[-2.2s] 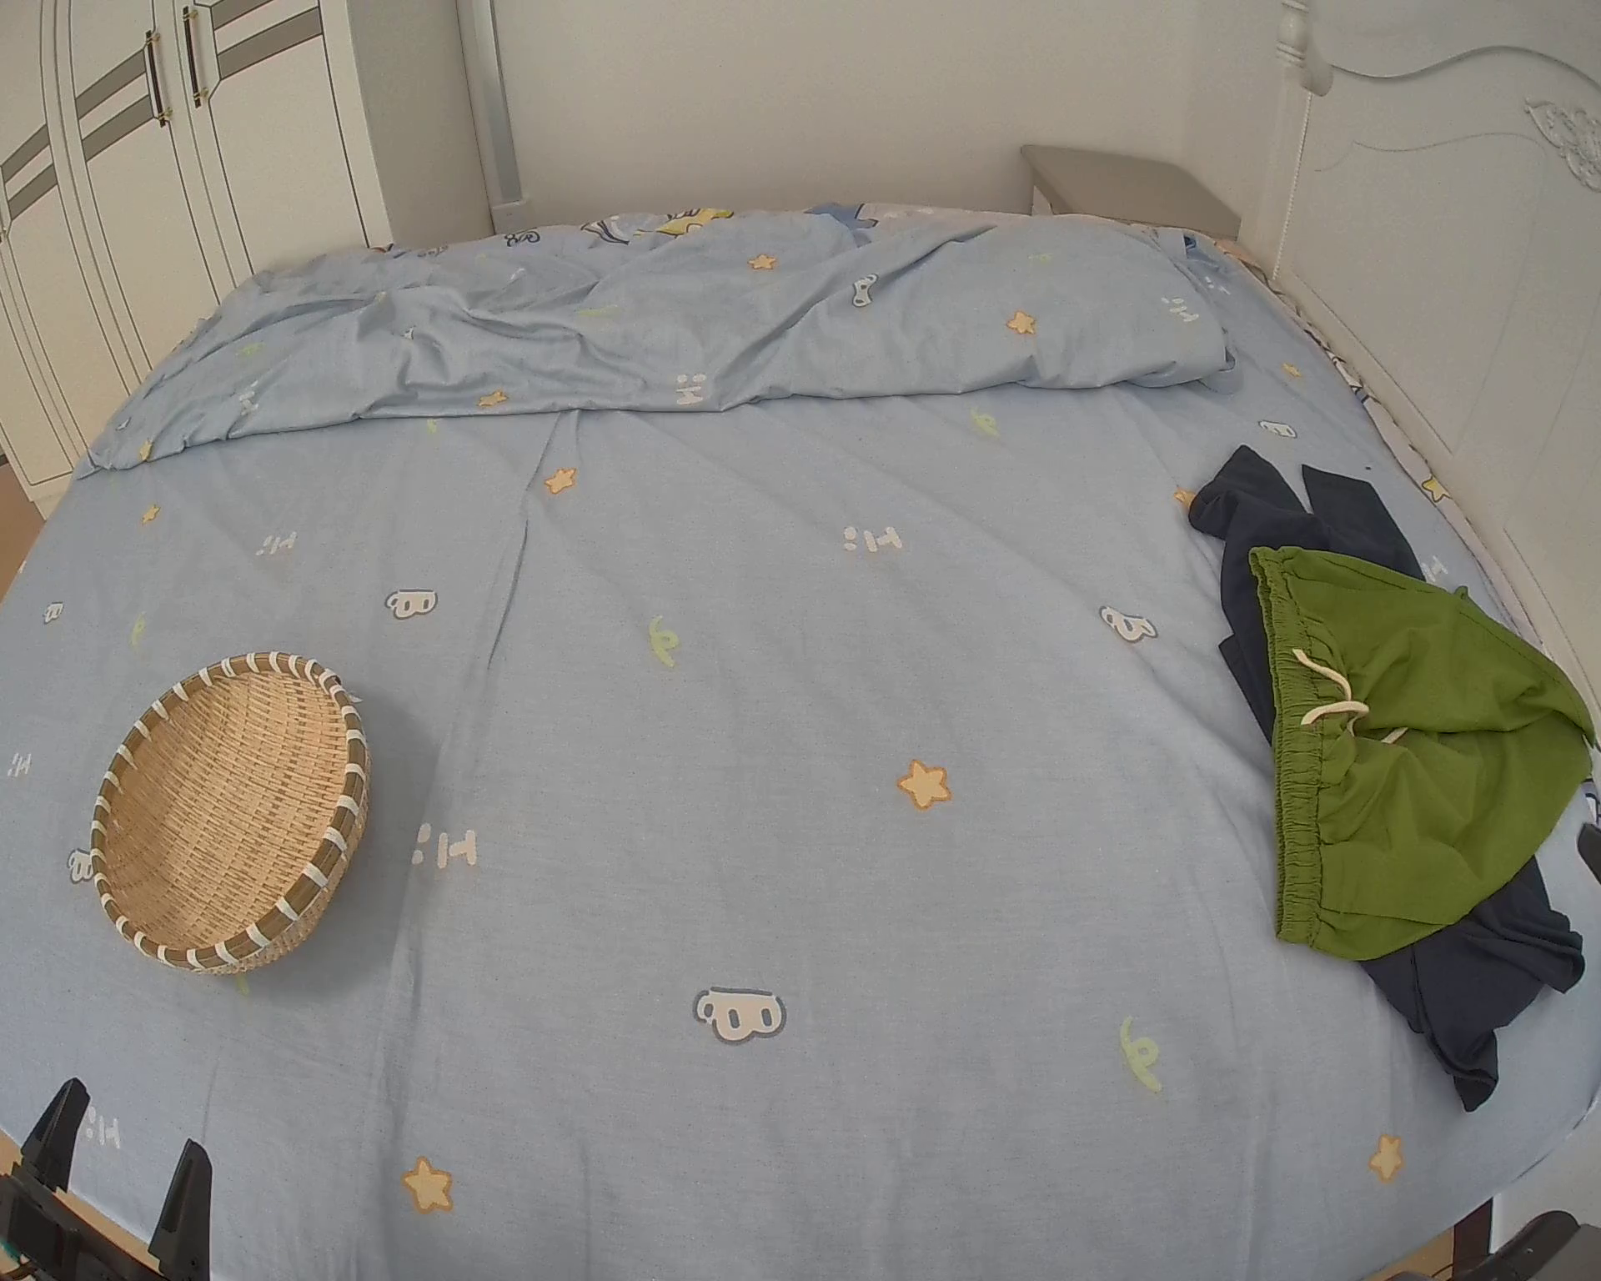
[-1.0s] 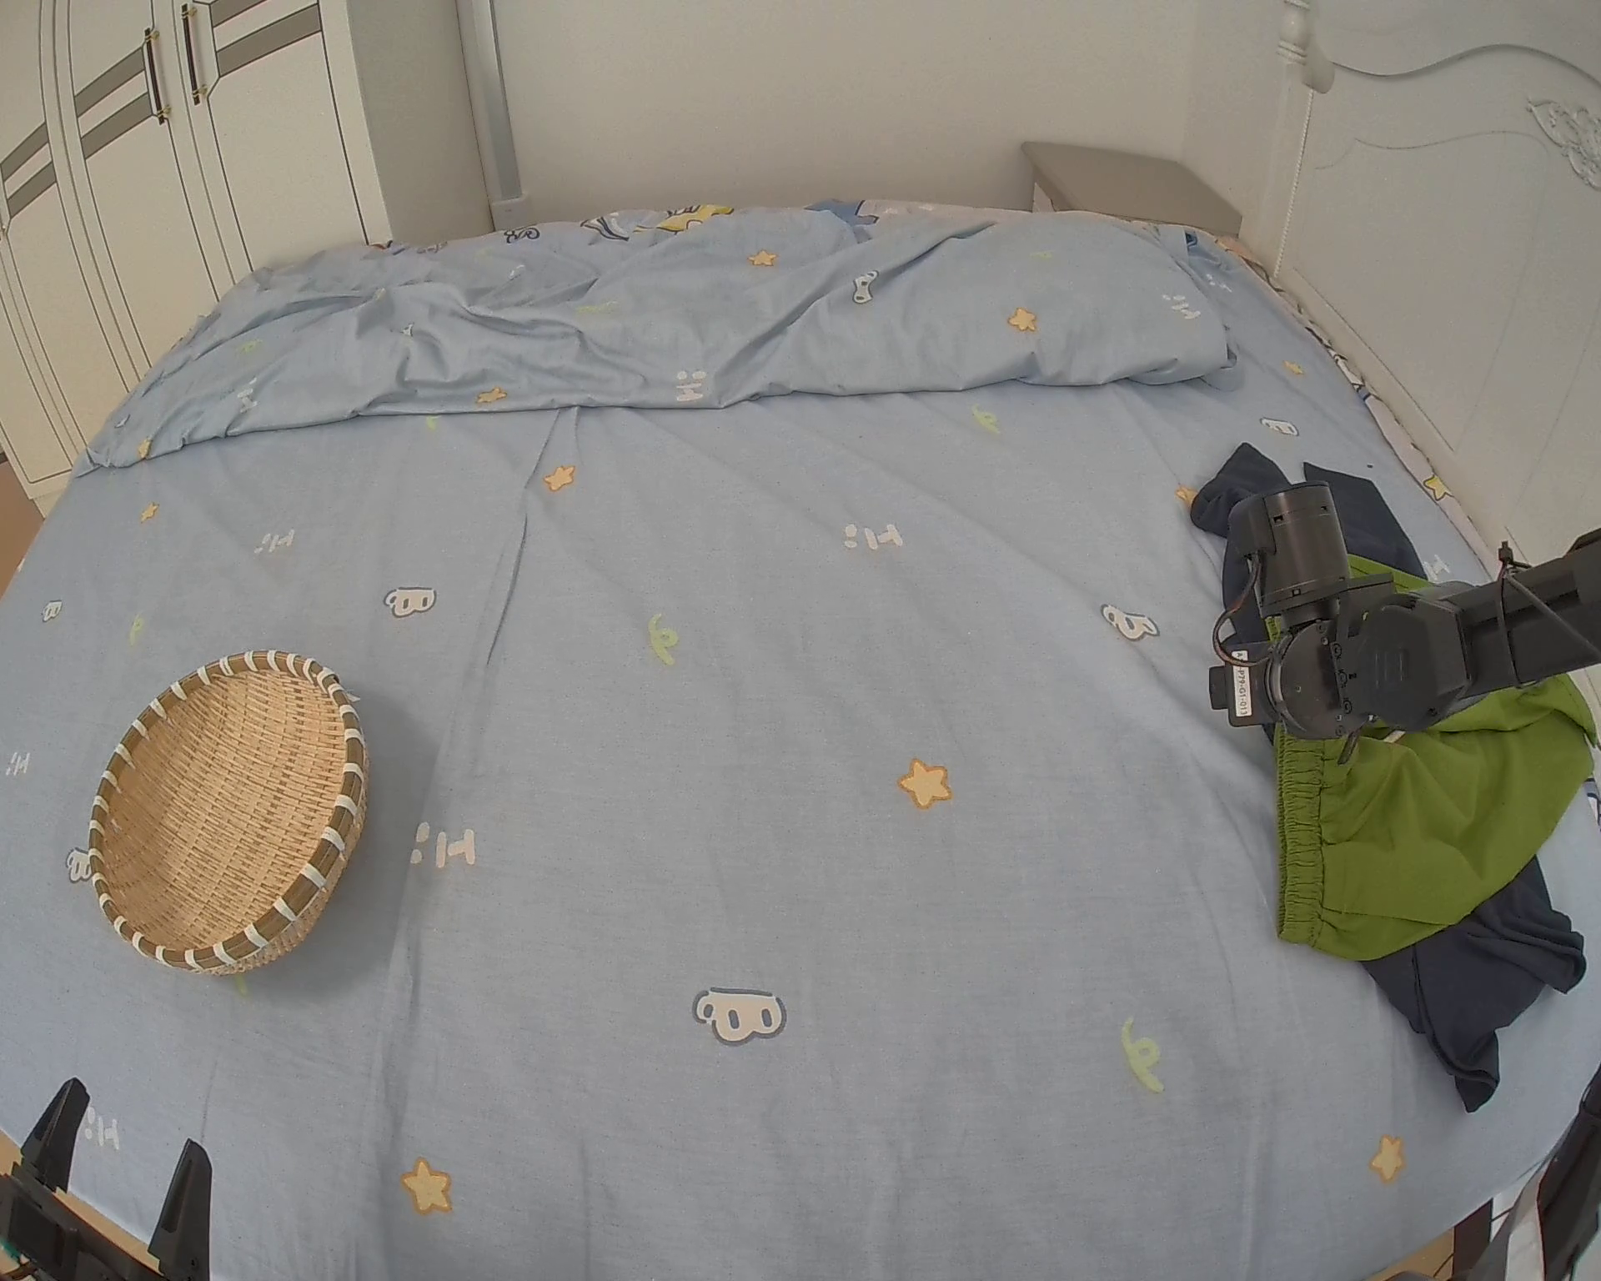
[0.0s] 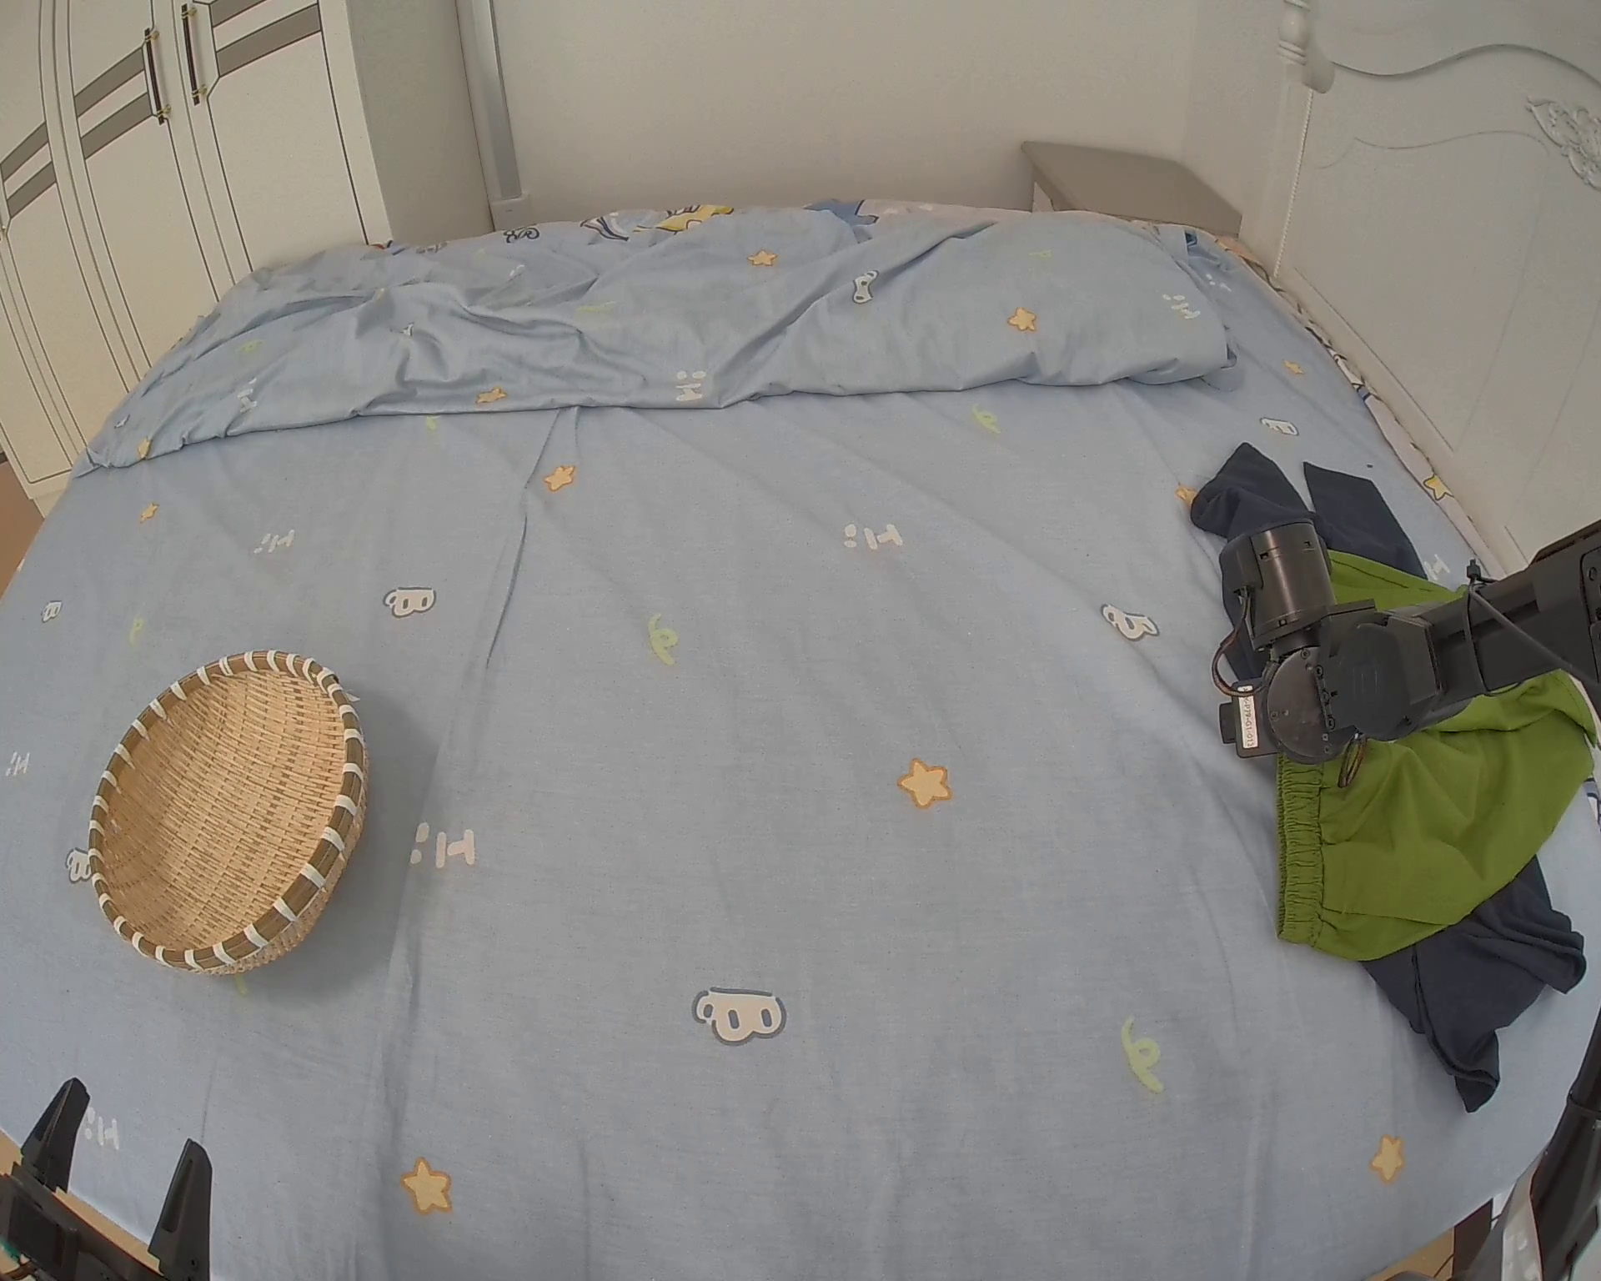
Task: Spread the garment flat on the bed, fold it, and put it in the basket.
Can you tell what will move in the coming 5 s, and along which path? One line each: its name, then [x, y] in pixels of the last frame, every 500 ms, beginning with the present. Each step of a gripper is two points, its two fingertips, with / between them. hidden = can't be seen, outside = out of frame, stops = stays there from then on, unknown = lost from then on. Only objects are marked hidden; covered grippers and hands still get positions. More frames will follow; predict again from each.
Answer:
green shorts: [1408, 751] [1412, 748] [1409, 746] [1346, 746] [1178, 757] [1024, 851] [962, 891] stops
robot's left gripper: [75, 1074]/[188, 1138] [74, 1075]/[188, 1138] [74, 1075]/[188, 1138] [75, 1075]/[188, 1138] [75, 1075]/[188, 1138] [75, 1075]/[188, 1138] [74, 1074]/[188, 1138] [74, 1073]/[191, 1141] [79, 994]/[152, 1099] [397, 1064]/[466, 1136] [572, 1127]/[644, 1181]
robot's right gripper: [1240, 724]/[1348, 702] [1288, 712]/[1306, 709] [1302, 662]/[1321, 659] [1212, 639]/[1231, 644] [980, 541]/[1006, 553] [693, 793]/[737, 797] [673, 882]/[847, 879] [949, 590]/[1088, 669] [1117, 606]/[1211, 696] [1165, 654]/[1245, 715] [1193, 676]/[1270, 729]

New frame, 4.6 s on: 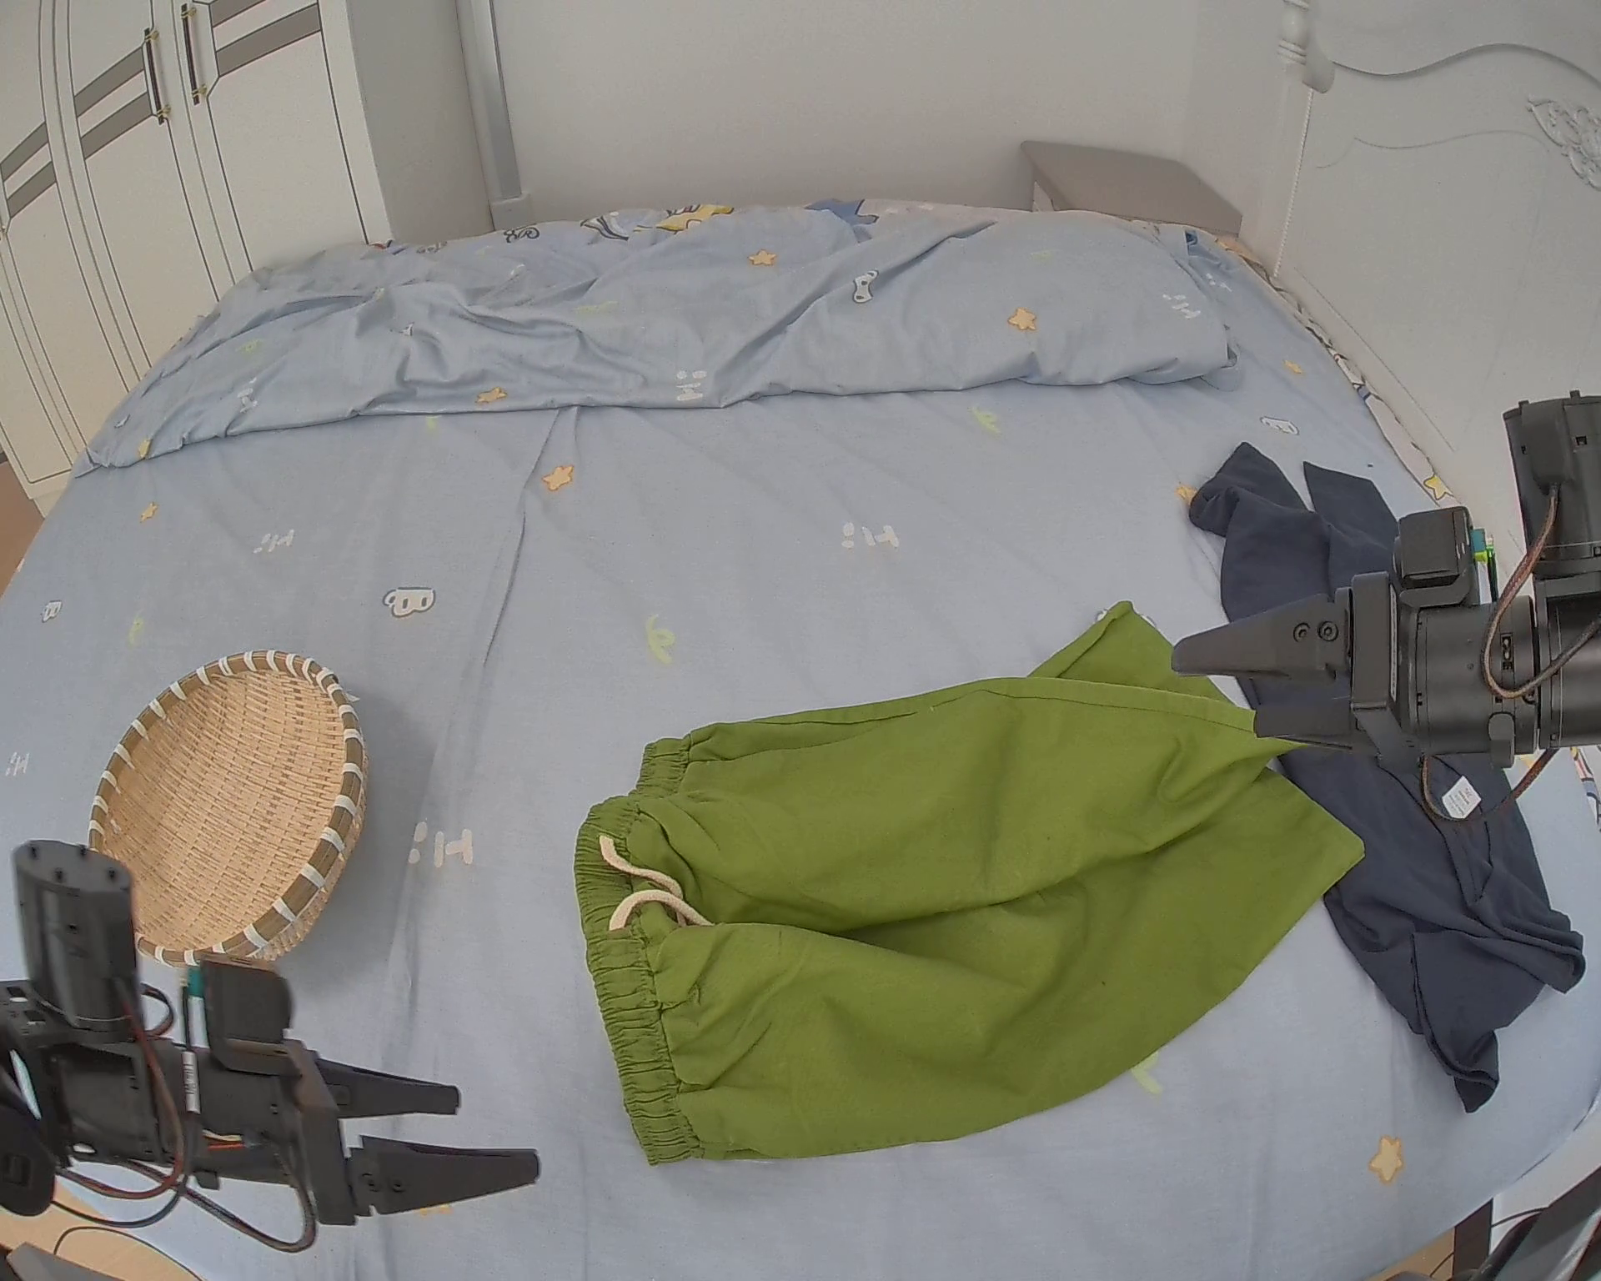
green shorts: [961, 896] [961, 896] [961, 896] [959, 896] [941, 899] [888, 922] [848, 941] [848, 941] [848, 941] [847, 941] [845, 954]
robot's left gripper: [447, 1084]/[518, 1152] [584, 1129]/[658, 1181] [619, 1102]/[701, 1152] [675, 1114]/[700, 1129] [634, 1145]/[643, 1146] [497, 1156]/[502, 1154] [447, 1135]/[451, 1133] stops
robot's right gripper: [1170, 663]/[1250, 721] [1196, 676]/[1273, 729] [1210, 670]/[1283, 723] [1214, 669]/[1286, 722] [1211, 685]/[1285, 737] [1251, 853]/[1308, 894] [1273, 972]/[1324, 988] [1229, 998]/[1269, 1021] [1184, 999]/[1218, 1026] [1197, 1006]/[1205, 1013] [1220, 1020]/[1223, 1023]

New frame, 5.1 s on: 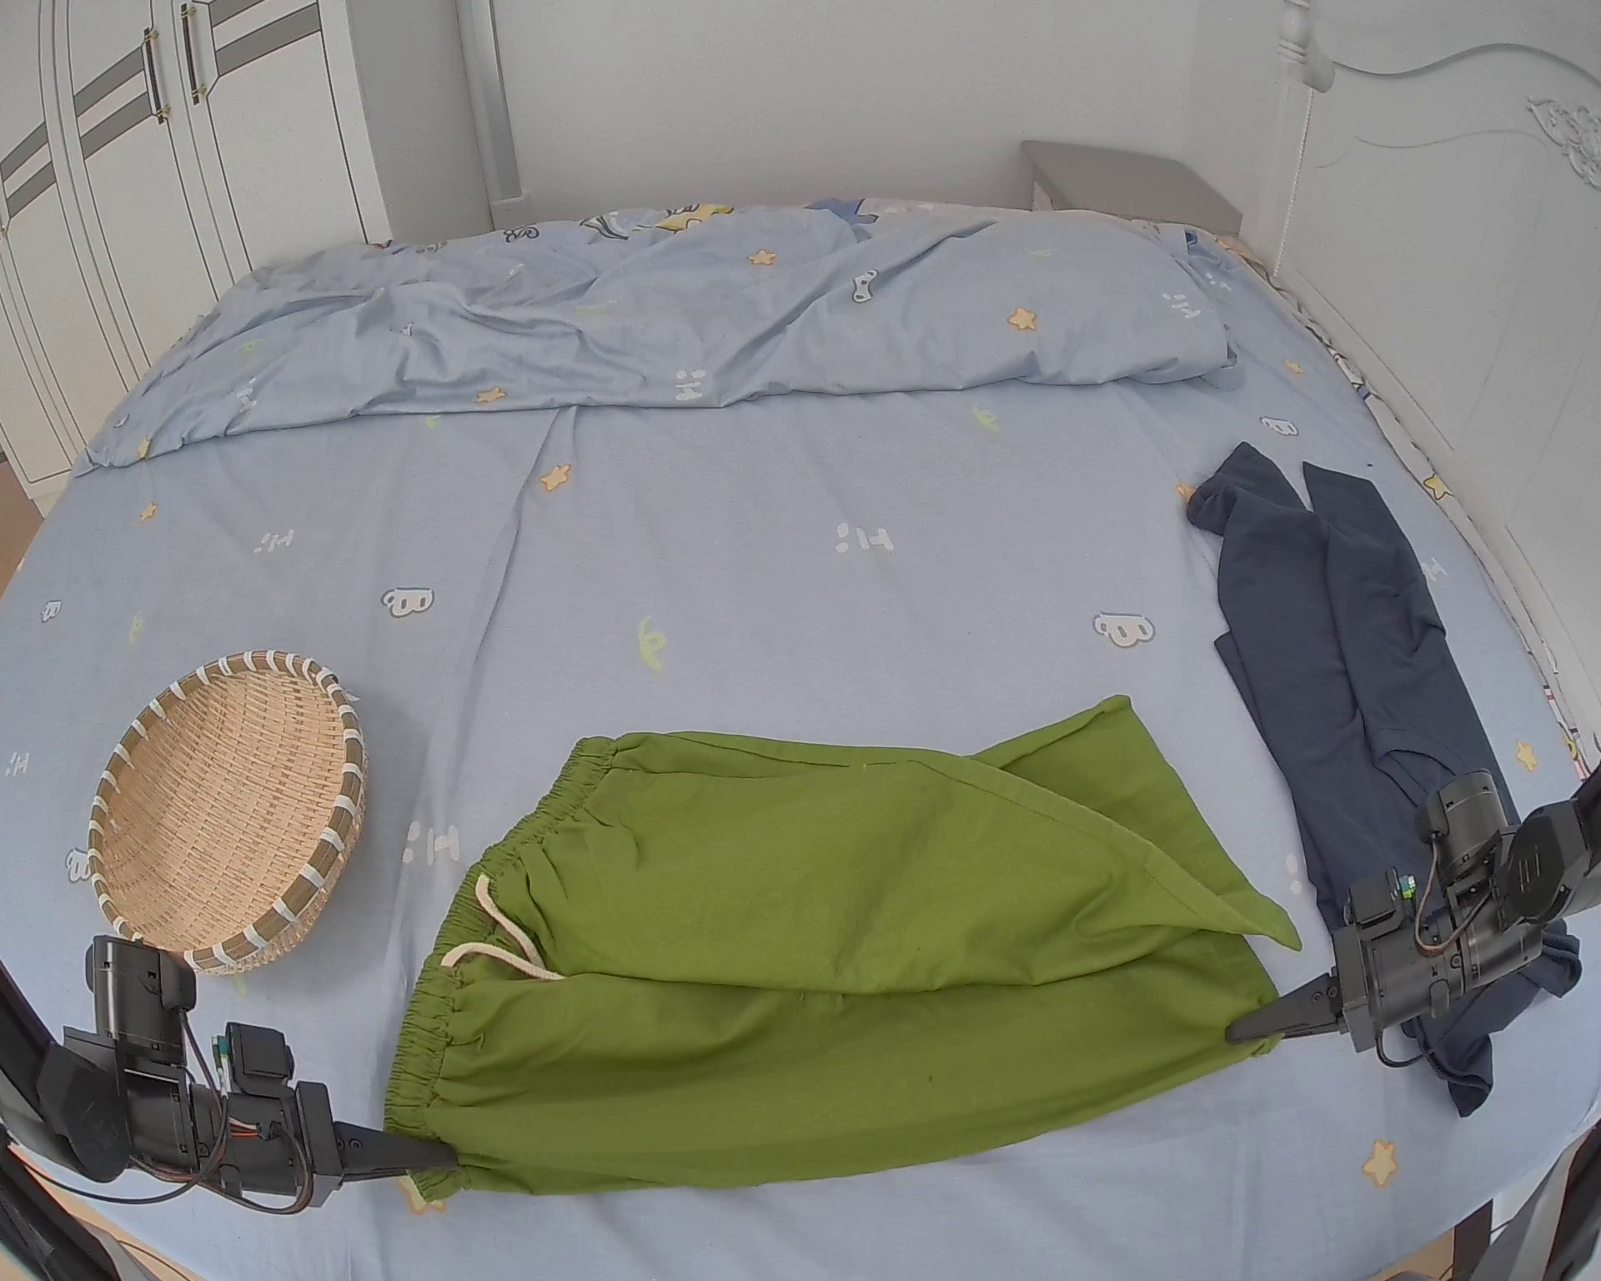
green shorts: [845, 961] [845, 1038] [833, 1061] [833, 1061] [833, 1061] [833, 1061] [833, 1061] [833, 1061] [833, 1061] [827, 1055] [820, 1048]
robot's left gripper: [436, 1149]/[441, 1146] [411, 1213]/[417, 1211] [392, 1215]/[400, 1215] [383, 1227]/[426, 1228] [333, 1197]/[398, 1197] [318, 896]/[383, 872] [465, 758]/[539, 722] [557, 809]/[633, 776] [580, 824]/[646, 796] [589, 798]/[597, 794] [537, 749]/[545, 744]
robot's right gripper: [1226, 1032]/[1229, 1035] [1252, 1136]/[1256, 1136] [1266, 1198]/[1269, 1197] [1253, 1200]/[1277, 1197] [1246, 1179]/[1305, 1162] [1300, 992]/[1354, 965] [1296, 851]/[1345, 822] [1259, 884]/[1310, 851] [1255, 891]/[1306, 858] [1256, 891]/[1307, 858] [1269, 939]/[1324, 914]

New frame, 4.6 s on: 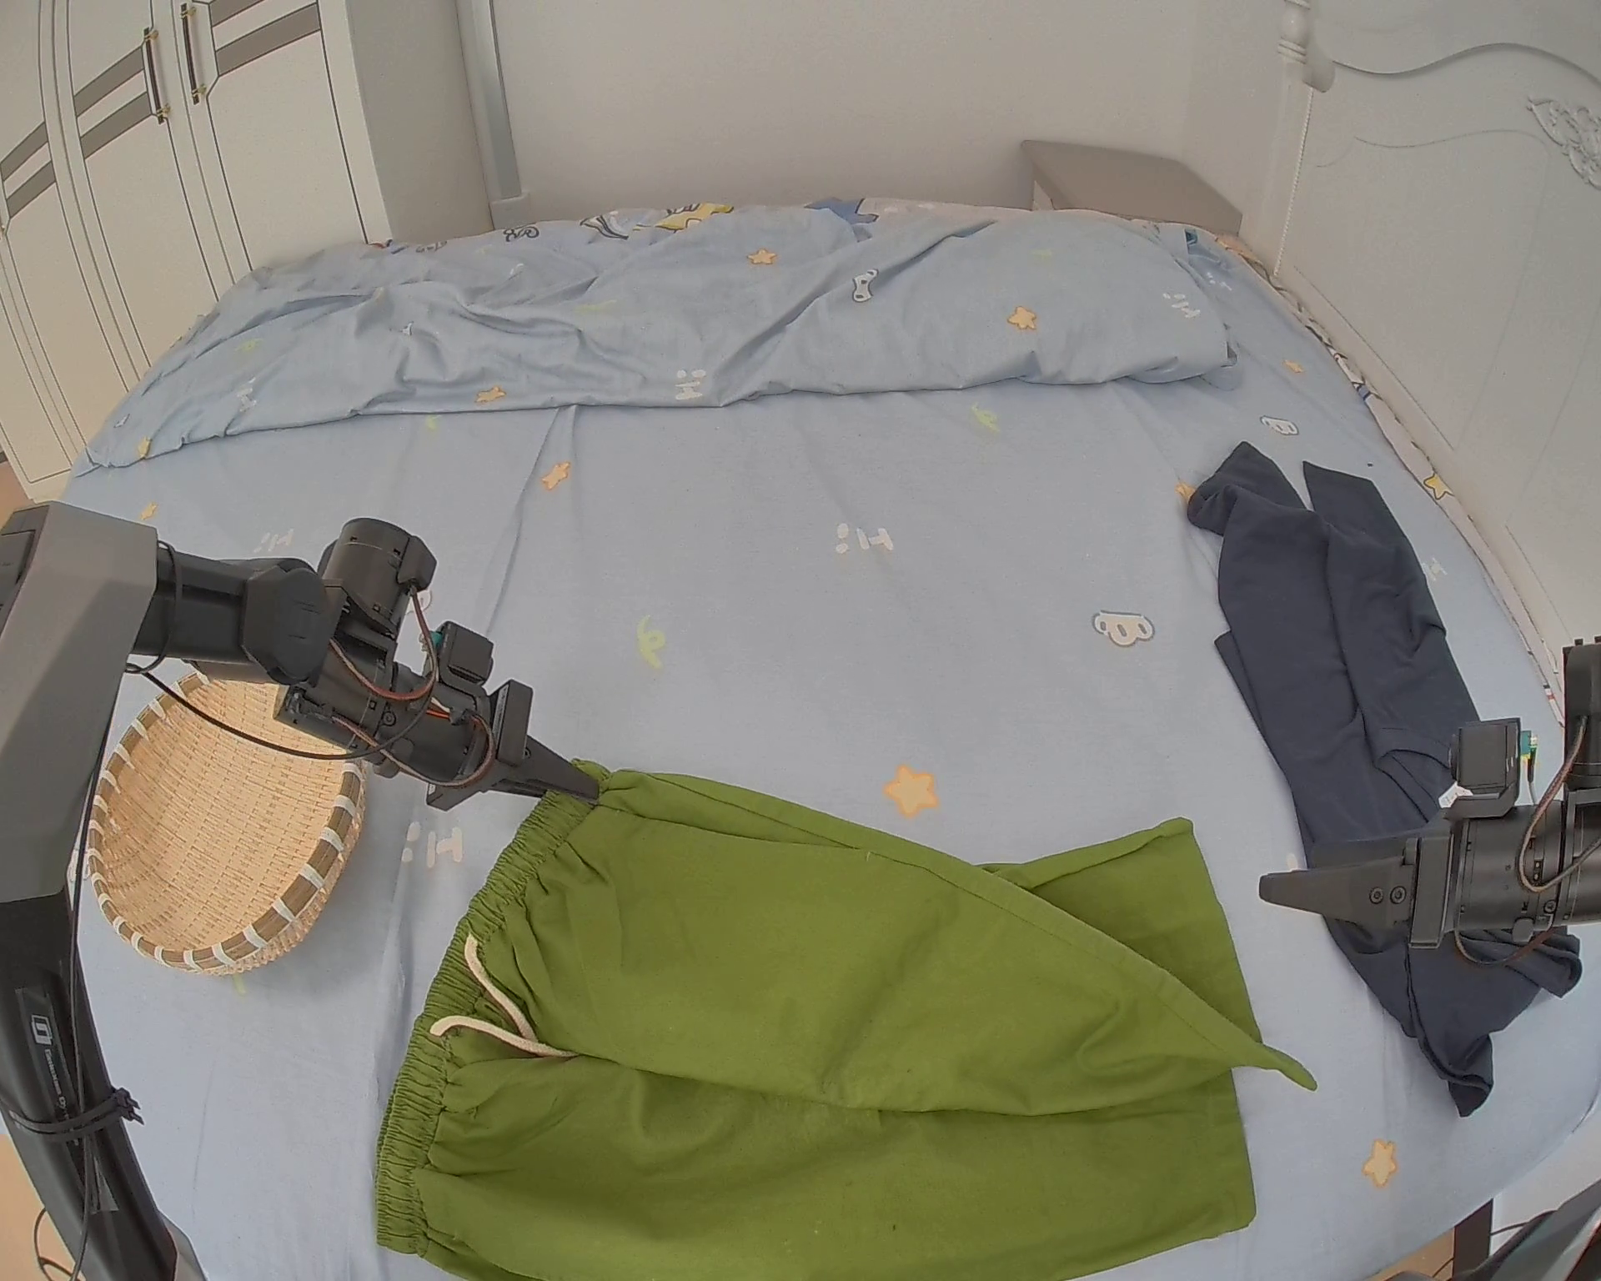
green shorts: [825, 1053] [819, 1047] [812, 1040] [810, 1038] [812, 1028] [821, 985] [831, 928] [818, 903] [806, 892] [800, 895] [801, 907]
robot's left gripper: [577, 785]/[584, 781] [536, 747]/[544, 743] [535, 745]/[543, 740] [532, 743]/[540, 739] [530, 742]/[538, 738] [491, 706]/[499, 701] [434, 671]/[440, 667] [408, 655]/[415, 651] [389, 641]/[395, 636] [398, 639]/[404, 635] [396, 645]/[416, 633]
robot's right gripper: [1256, 890]/[1308, 857] [1274, 947]/[1331, 924] [1257, 967]/[1318, 945] [1226, 984]/[1280, 964] [1246, 956]/[1250, 954] [1246, 767]/[1250, 767] [1202, 546]/[1206, 547] [1129, 515]/[1134, 516] [1084, 492]/[1089, 492] [1063, 517]/[1069, 518] [1039, 535]/[1077, 540]

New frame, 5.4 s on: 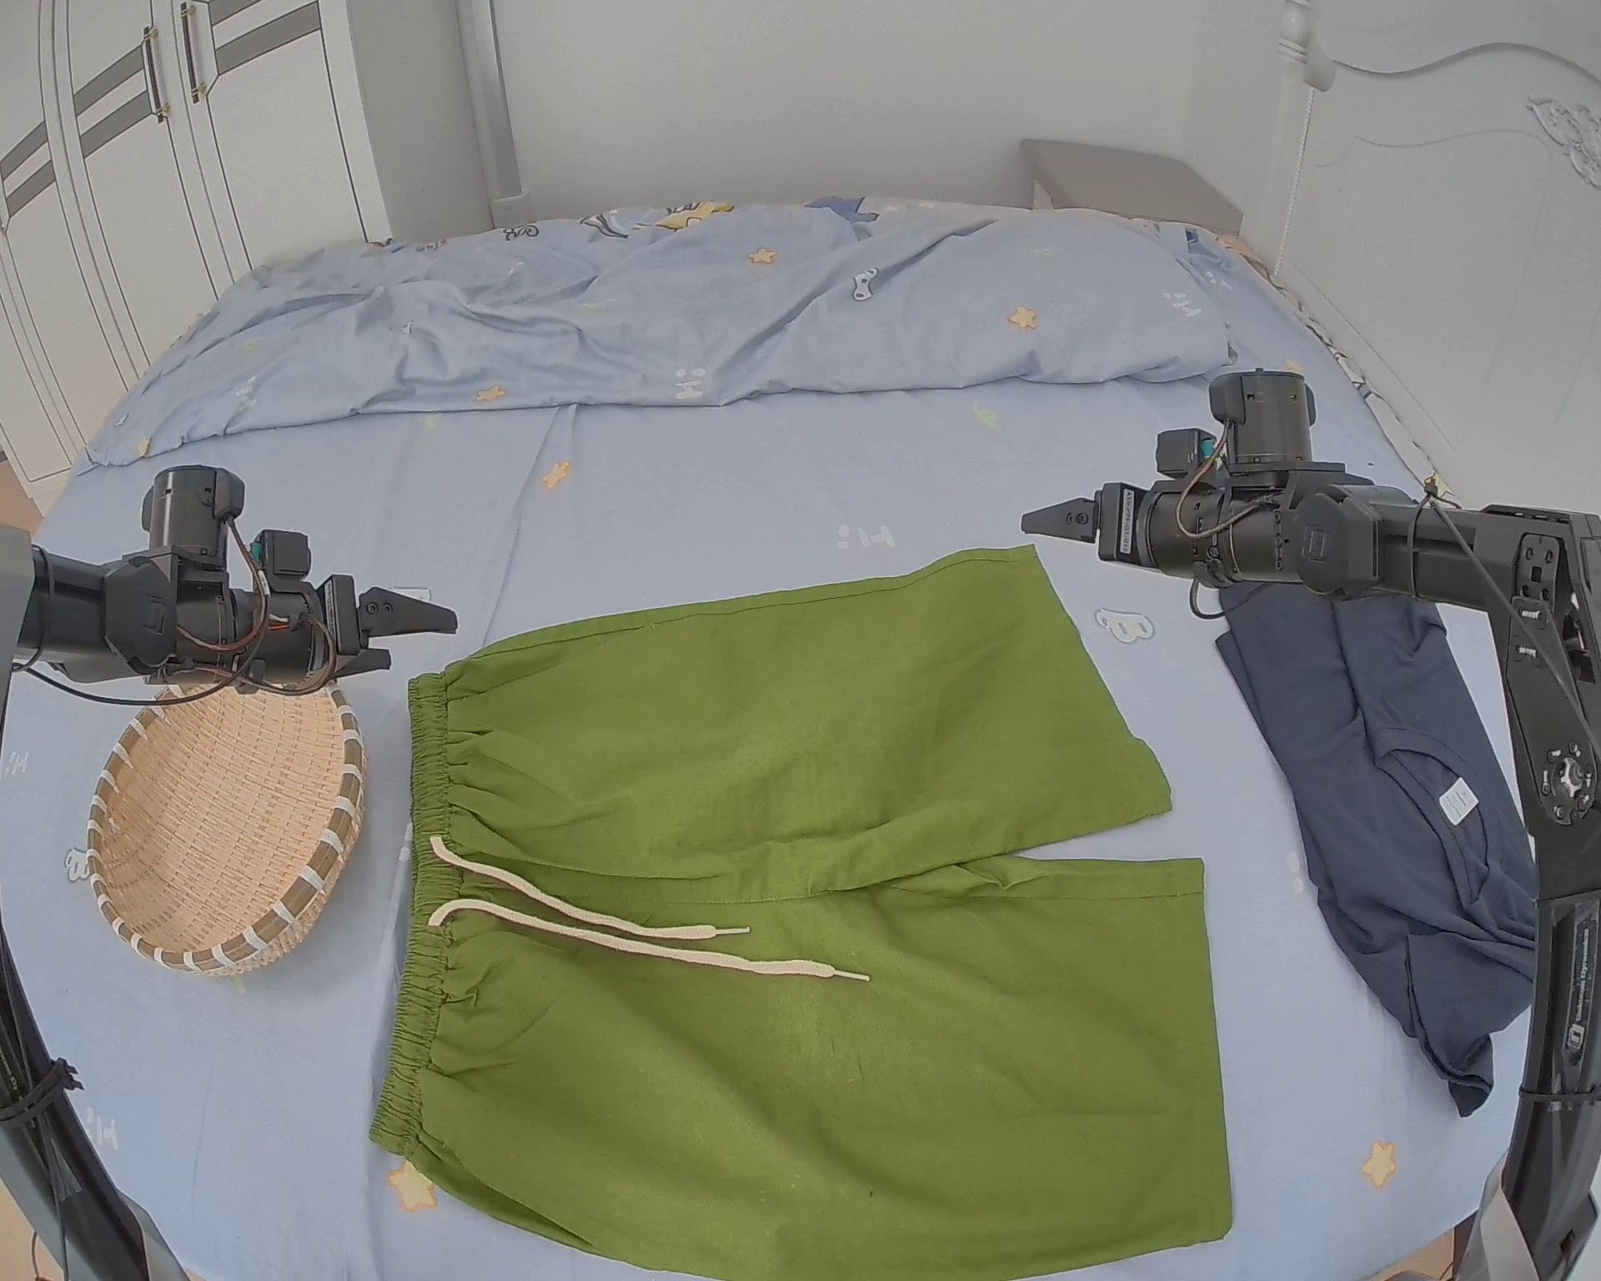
robot's left gripper: [382, 652]/[443, 615] [373, 667]/[436, 610] [387, 929]/[451, 889] [366, 1146]/[435, 1143] [379, 1160]/[448, 1159] [388, 1125]/[454, 1122] [415, 1107]/[421, 1106] [404, 1128]/[411, 1128] stops
robot's right gripper: [1022, 529]/[1104, 544] [1102, 571]/[1186, 605] [1185, 810]/[1259, 828] [1216, 1084]/[1280, 1063] [1205, 1080]/[1267, 1052] [1197, 1077]/[1260, 1052] [1192, 1086]/[1256, 1062] [1168, 1160]/[1233, 1137] [1149, 1216]/[1213, 1189] [1138, 1231]/[1199, 1206] [1130, 1236]/[1186, 1215]

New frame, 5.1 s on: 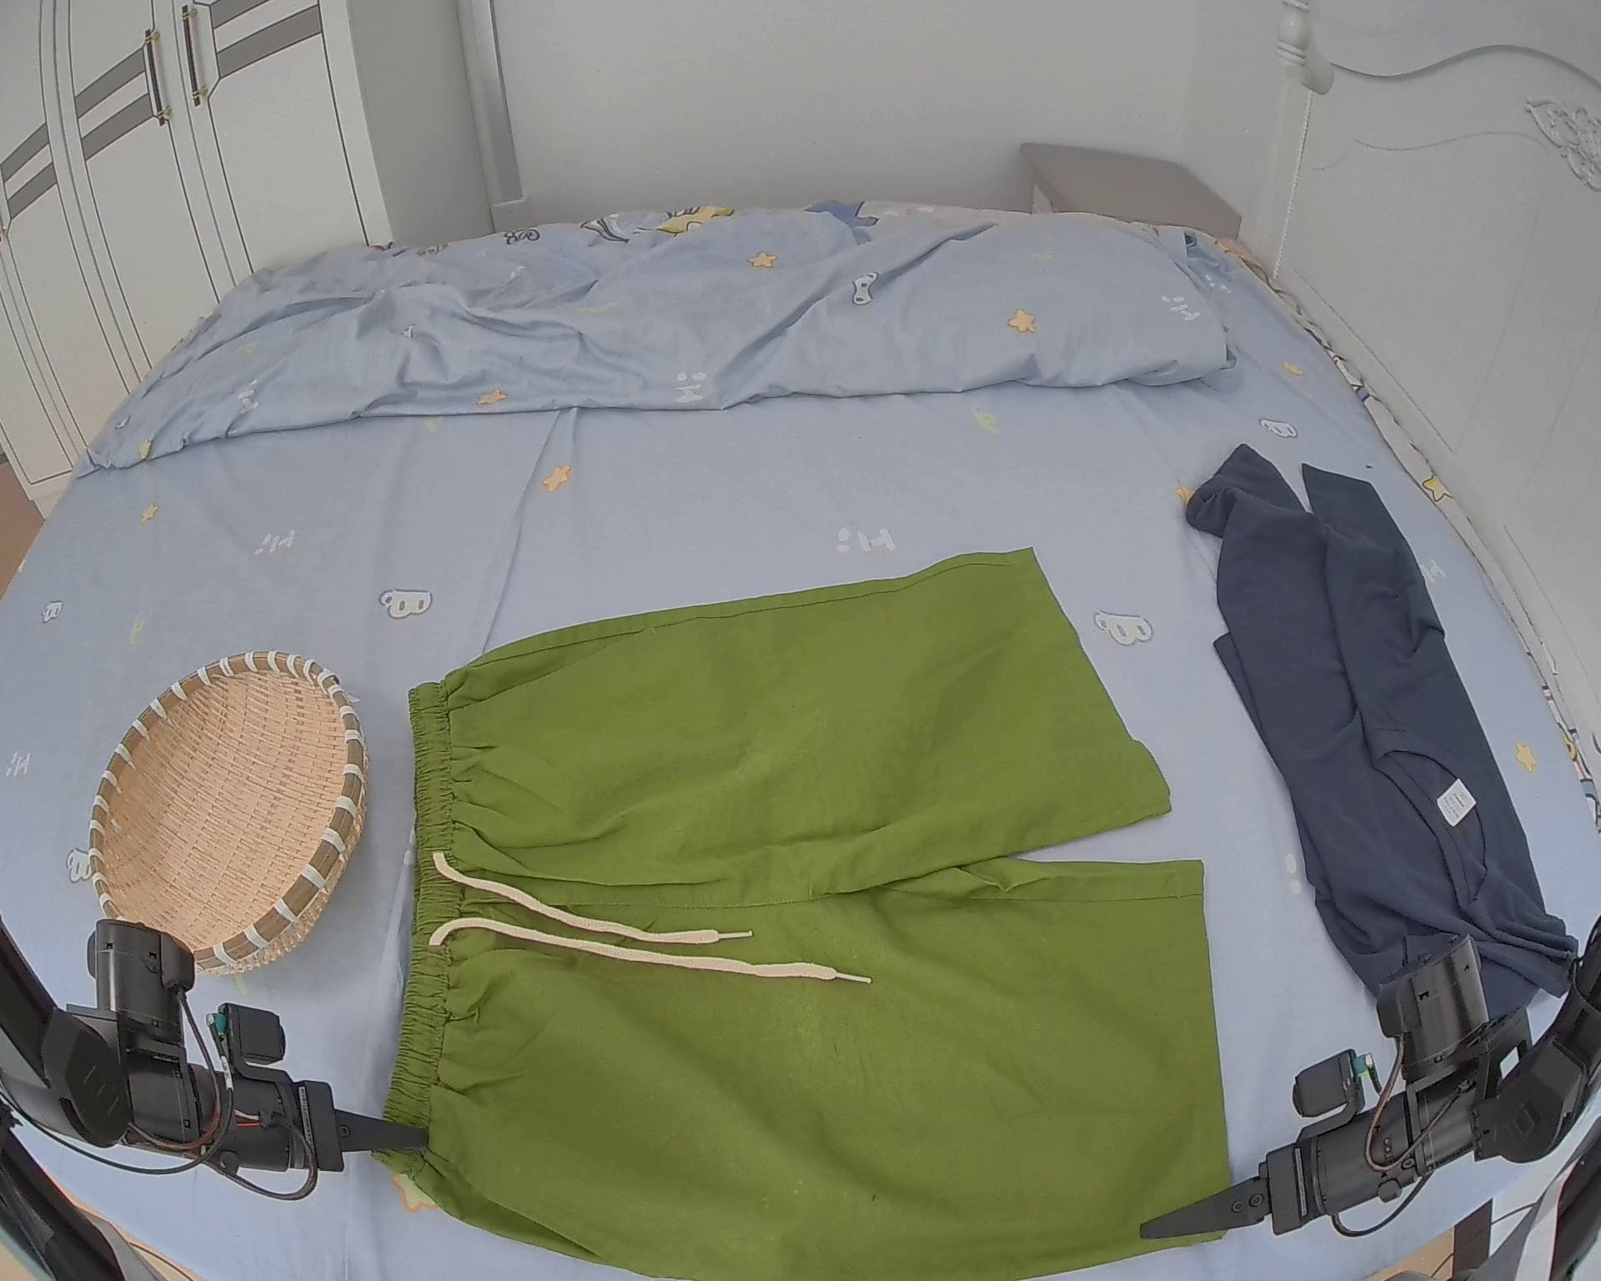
green shorts: [803, 928] [805, 933] [810, 968] [809, 946] [814, 912] [834, 844] [831, 801] [816, 771] [798, 776] [788, 786] [783, 786]
woven wicker basket: [230, 813] [230, 813] [230, 813] [230, 813] [230, 813] [230, 813] [230, 813] [230, 813] [228, 813] [220, 813] [193, 786]
robot's left gripper: [408, 1128]/[415, 1128] [406, 1142]/[412, 1142] [409, 1203]/[416, 1201] [396, 1227]/[403, 1225] [383, 1091]/[388, 1086] [377, 890]/[383, 881] [385, 822]/[390, 813] [376, 809]/[382, 799] [369, 782]/[374, 772] [369, 776]/[378, 760] [369, 817]/[423, 730]
robot's right gripper: [1135, 1235]/[1183, 1217] [1172, 1224]/[1176, 1223] [1206, 1277]/[1211, 1276] [1227, 1230]/[1232, 1228] [1236, 983]/[1241, 984] [1193, 728]/[1198, 731] [1128, 584]/[1134, 589] [1094, 493]/[1100, 497] [1075, 530]/[1081, 533] [1059, 566]/[1079, 578] [1023, 572]/[1093, 612]

